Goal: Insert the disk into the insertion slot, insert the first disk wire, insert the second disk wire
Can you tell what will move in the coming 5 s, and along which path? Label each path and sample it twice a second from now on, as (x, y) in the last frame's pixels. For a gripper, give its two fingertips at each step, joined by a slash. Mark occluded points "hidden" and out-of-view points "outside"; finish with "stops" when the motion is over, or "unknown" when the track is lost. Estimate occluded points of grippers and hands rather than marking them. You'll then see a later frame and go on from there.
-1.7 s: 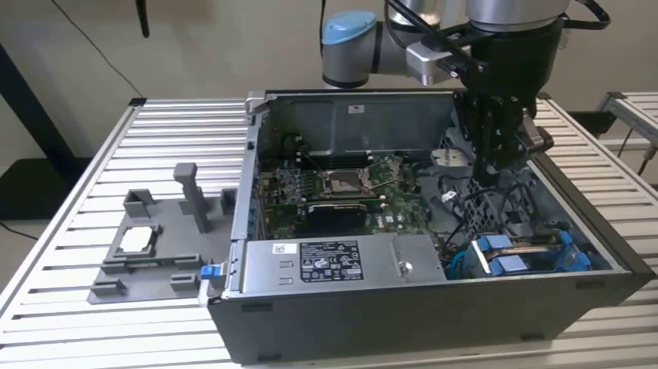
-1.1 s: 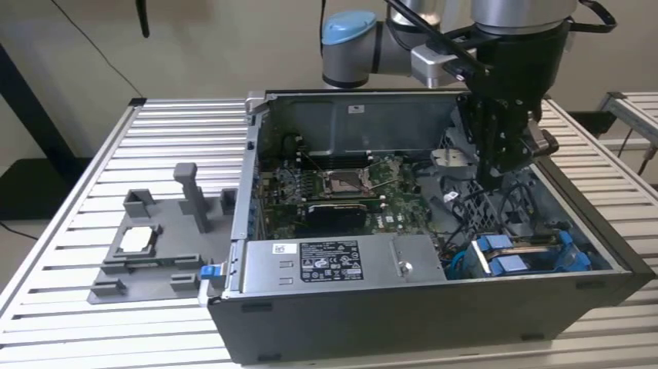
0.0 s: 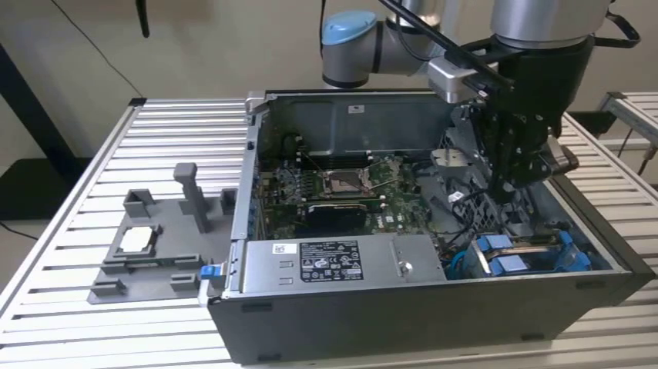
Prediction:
gripper: (498, 196)/(501, 199) (501, 201)/(505, 204) (504, 204)/(507, 208) (506, 206)/(509, 209) (508, 207)/(511, 211) (509, 208)/(513, 211) (506, 203)/(509, 207) (509, 207)/(512, 210) (515, 210)/(518, 213) (519, 212)/(523, 216) (520, 211)/(523, 215)

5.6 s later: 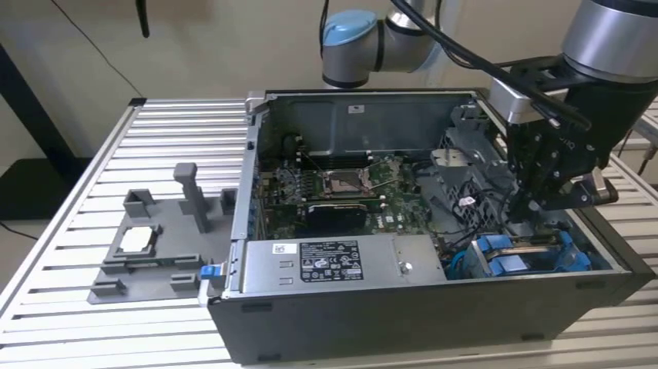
gripper: (519, 212)/(522, 215) (521, 214)/(524, 218) (522, 218)/(525, 222) (522, 221)/(525, 225) (529, 225)/(532, 229) (529, 226)/(532, 230) (526, 225)/(529, 229) (525, 226)/(528, 230) (525, 228)/(527, 232) stops

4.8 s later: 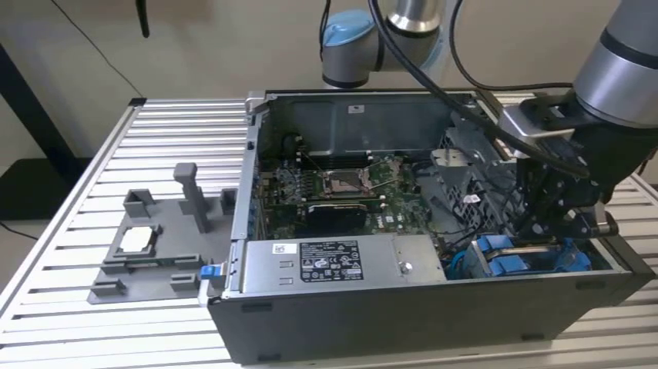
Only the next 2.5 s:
gripper: (524, 232)/(527, 236) (524, 233)/(527, 237) (522, 226)/(531, 240) (526, 219)/(536, 233) (531, 211)/(541, 225) (535, 205)/(545, 219)

